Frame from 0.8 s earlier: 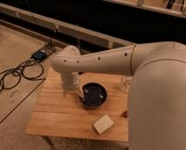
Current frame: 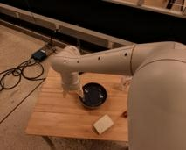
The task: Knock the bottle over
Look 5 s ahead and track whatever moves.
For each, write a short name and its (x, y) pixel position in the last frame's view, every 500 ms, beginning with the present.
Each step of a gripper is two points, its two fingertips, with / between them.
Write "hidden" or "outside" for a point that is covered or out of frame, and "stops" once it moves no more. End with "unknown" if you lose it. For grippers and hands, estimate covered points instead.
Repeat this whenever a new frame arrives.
robot's right gripper: (66, 98)/(84, 97) (66, 98)/(84, 97) (66, 98)/(84, 97) (66, 98)/(84, 97) (66, 98)/(84, 96) (81, 98)/(99, 98) (103, 98)/(120, 99) (117, 91)/(133, 92) (122, 82)/(137, 82) (121, 79)/(136, 78) (119, 77)/(133, 74)

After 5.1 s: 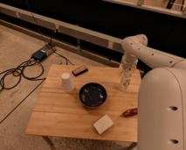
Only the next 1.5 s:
clear plastic bottle with white label: (126, 81) (124, 83) (120, 88) (118, 91)
robot's right gripper: (119, 77)/(133, 73) (115, 81)/(129, 78) (110, 83)/(125, 80) (109, 82)/(124, 80)

